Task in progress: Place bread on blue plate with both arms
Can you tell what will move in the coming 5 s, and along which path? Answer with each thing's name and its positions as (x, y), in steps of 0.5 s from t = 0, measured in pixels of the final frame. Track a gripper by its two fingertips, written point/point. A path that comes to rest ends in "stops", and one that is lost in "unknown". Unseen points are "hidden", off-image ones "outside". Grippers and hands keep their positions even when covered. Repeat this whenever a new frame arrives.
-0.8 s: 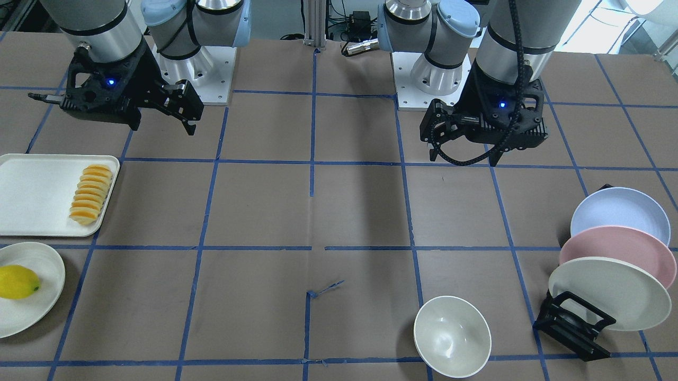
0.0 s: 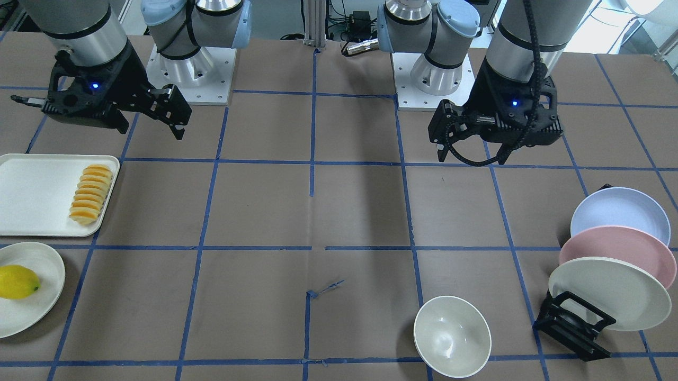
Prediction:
ridged yellow bread: (91, 194) (91, 194) (91, 194) (91, 194) (91, 194) (91, 194) (90, 193) (68, 189) (44, 184) (81, 187) (131, 186)
blue plate: (621, 221) (621, 221) (621, 221) (621, 221) (621, 221) (621, 221) (626, 214) (583, 188) (536, 159) (435, 202) (350, 235)
robot's left gripper: (497, 161)/(443, 159) (581, 155)/(534, 165) (651, 152)/(619, 171) (672, 172)/(650, 195) (652, 191)/(635, 214) (645, 198)/(640, 206) (649, 194)/(649, 194) (638, 152)/(638, 152) (575, 145)/(575, 145) (476, 197)/(476, 197) (380, 232)/(380, 232)
robot's right gripper: (178, 136)/(127, 131) (104, 153)/(56, 144) (84, 175)/(37, 172) (81, 195)/(40, 191) (84, 206)/(47, 202) (96, 205)/(62, 201) (98, 203)/(73, 201) (80, 199)/(75, 199) (43, 194)/(38, 193) (57, 195)/(52, 195) (121, 197)/(116, 197)

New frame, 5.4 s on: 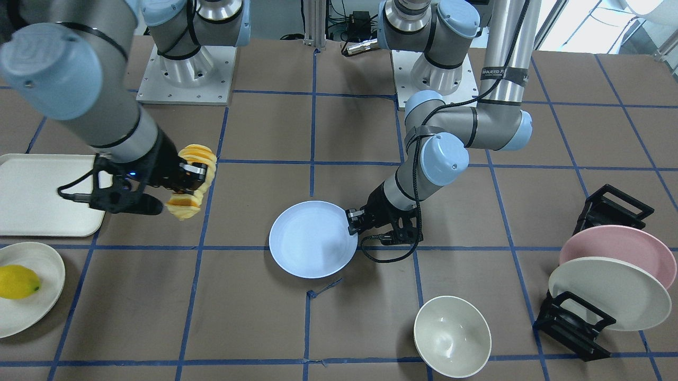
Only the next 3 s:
ridged yellow bread: (192, 181) (235, 197) (277, 213) (320, 229) stops
robot's left gripper: (354, 231)/(352, 231) (405, 242)/(381, 247) (467, 191)/(431, 197) (466, 147)/(419, 149) (480, 137)/(432, 140) stops
robot's right gripper: (187, 192)/(182, 192) (269, 206)/(264, 206) (312, 223)/(308, 224) (319, 231)/(315, 232) (328, 232)/(305, 236) (325, 224)/(285, 231) (235, 198)/(186, 195)

